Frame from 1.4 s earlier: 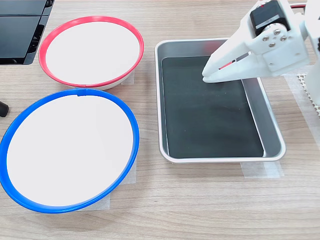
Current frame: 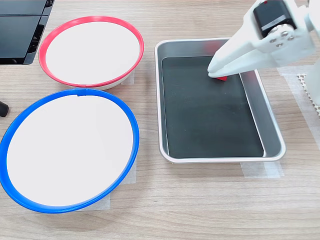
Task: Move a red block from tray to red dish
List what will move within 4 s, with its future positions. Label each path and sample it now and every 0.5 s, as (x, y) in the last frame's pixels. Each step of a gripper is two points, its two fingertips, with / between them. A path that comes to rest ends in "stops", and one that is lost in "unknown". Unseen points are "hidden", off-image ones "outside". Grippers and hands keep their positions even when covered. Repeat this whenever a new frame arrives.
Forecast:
red block: (222, 69) (222, 69) (222, 68) (203, 54) (127, 8) (100, 46) (90, 61) stops
white robot gripper: (209, 71)/(209, 76) (216, 67)/(219, 65) (220, 69)/(225, 59) (217, 79)/(222, 67) outside (106, 19)/(108, 25) (132, 35)/(134, 41) (177, 60)/(178, 66) (203, 76)/(204, 82)

